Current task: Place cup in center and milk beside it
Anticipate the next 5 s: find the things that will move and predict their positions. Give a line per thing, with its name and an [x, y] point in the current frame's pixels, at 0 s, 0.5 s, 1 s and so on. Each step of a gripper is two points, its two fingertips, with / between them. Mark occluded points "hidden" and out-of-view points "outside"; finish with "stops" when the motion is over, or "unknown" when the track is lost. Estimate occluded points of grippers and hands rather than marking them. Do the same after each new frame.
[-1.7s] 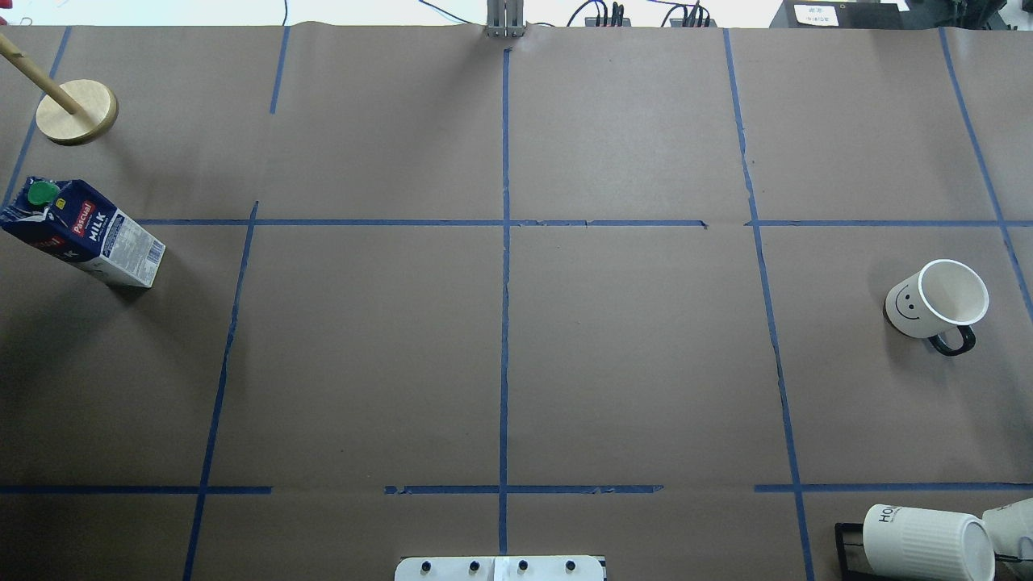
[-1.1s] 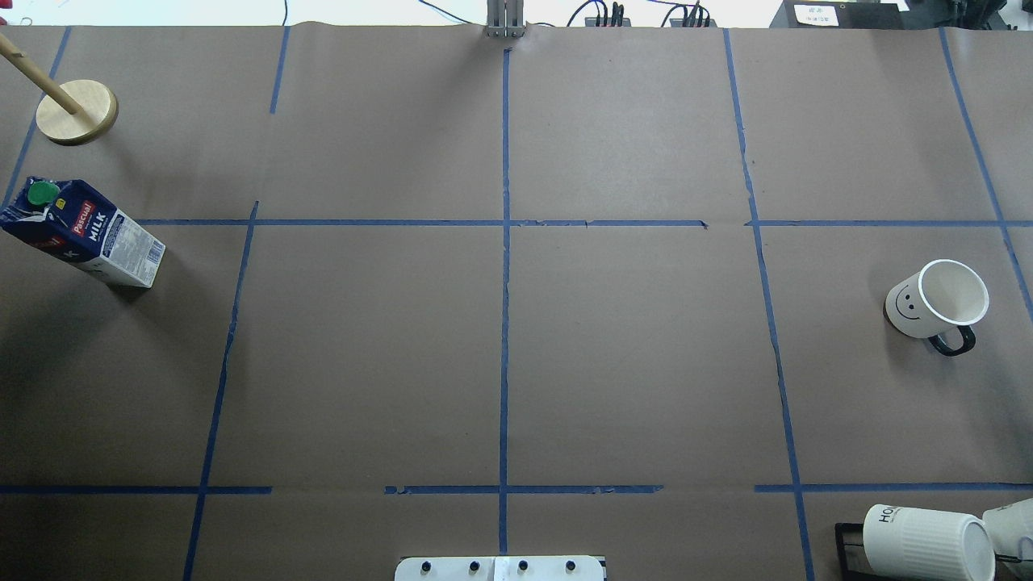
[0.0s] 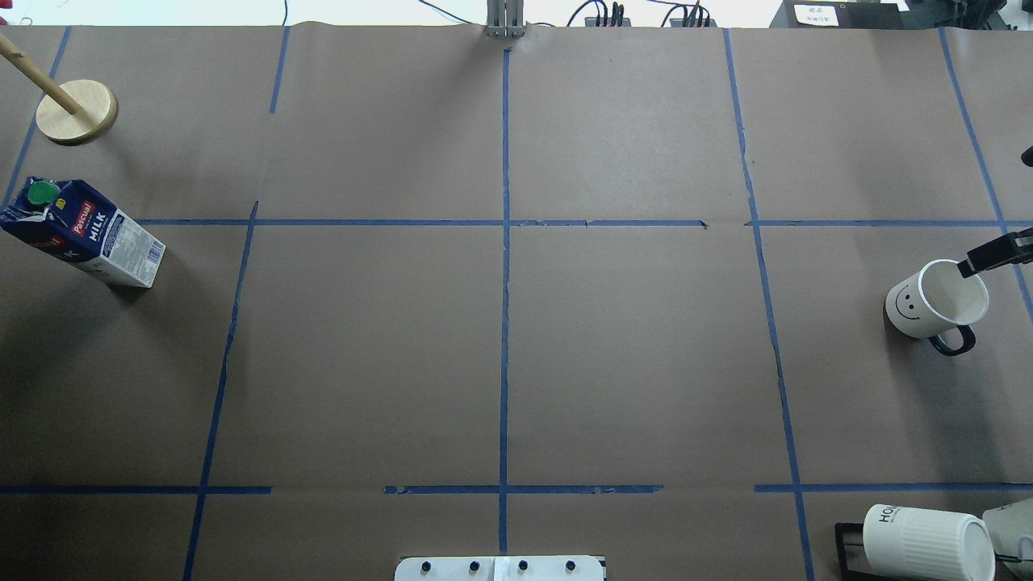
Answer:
white mug with black handle: [936, 303] [936, 303] [936, 303] [911, 298] [805, 261] [699, 223] [597, 236] [540, 247] stops
robot's right gripper: [963, 270]/[1017, 257] [950, 286]/[1001, 271] [940, 301]/[980, 288] [946, 295]/[949, 294] [898, 249]/[901, 248] [734, 219]/[736, 219] [600, 240]/[603, 241] [568, 253]/[571, 254] [561, 254]/[563, 254] [543, 242]/[578, 248] [574, 163]/[636, 173]

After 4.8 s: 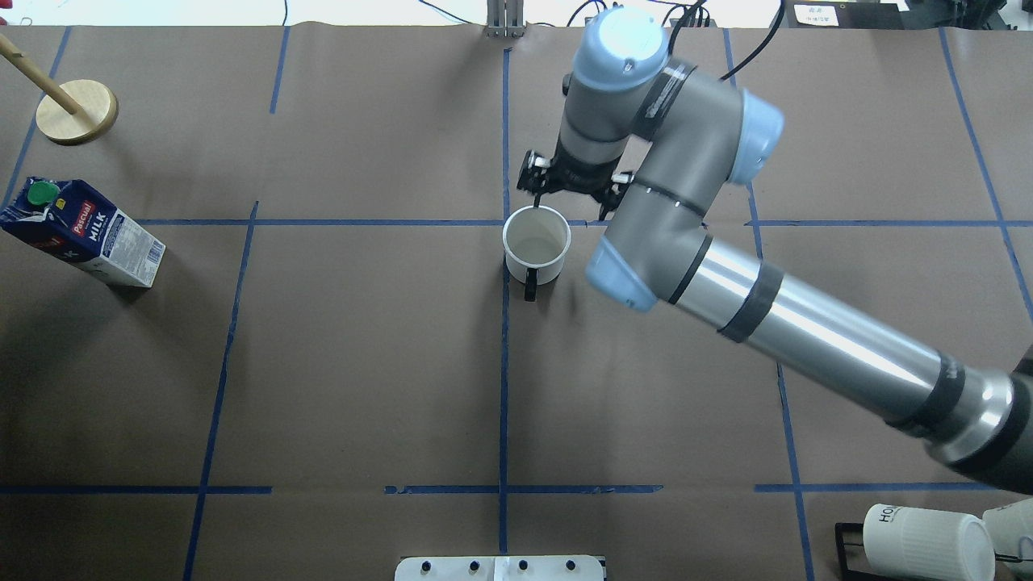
blue and white milk carton: [87, 232] [87, 232] [87, 232] [87, 232] [87, 232] [87, 232] [87, 232] [96, 225] [164, 191] [304, 180] [409, 200]
robot's left gripper: outside outside outside outside outside/[45, 153] [28, 183]/[89, 189] [39, 205]/[100, 213] [51, 205]/[99, 212] [115, 157]/[144, 159] [287, 158]/[316, 157] [412, 182]/[441, 180]
robot's right gripper: [543, 203]/[599, 214] [656, 130]/[722, 132] [875, 118]/[941, 105] outside outside stops

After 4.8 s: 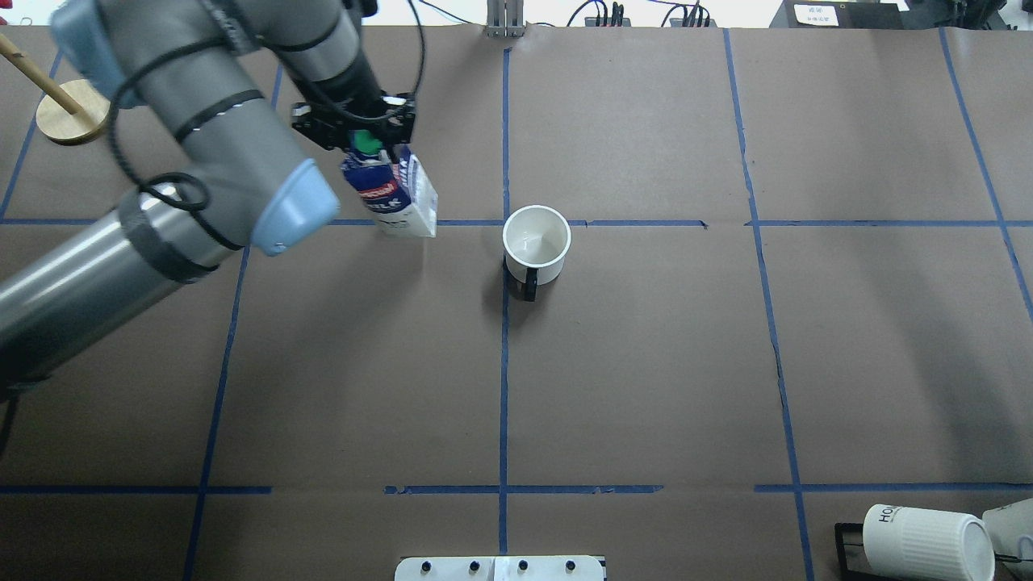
blue and white milk carton: [391, 186] [433, 218] [463, 239] stops
robot's left gripper: [367, 163]/[396, 161] [435, 209]/[463, 208] [438, 218]/[474, 216] [404, 189]/[473, 189] [225, 135]/[298, 145] outside/[19, 144] outside outside outside stops

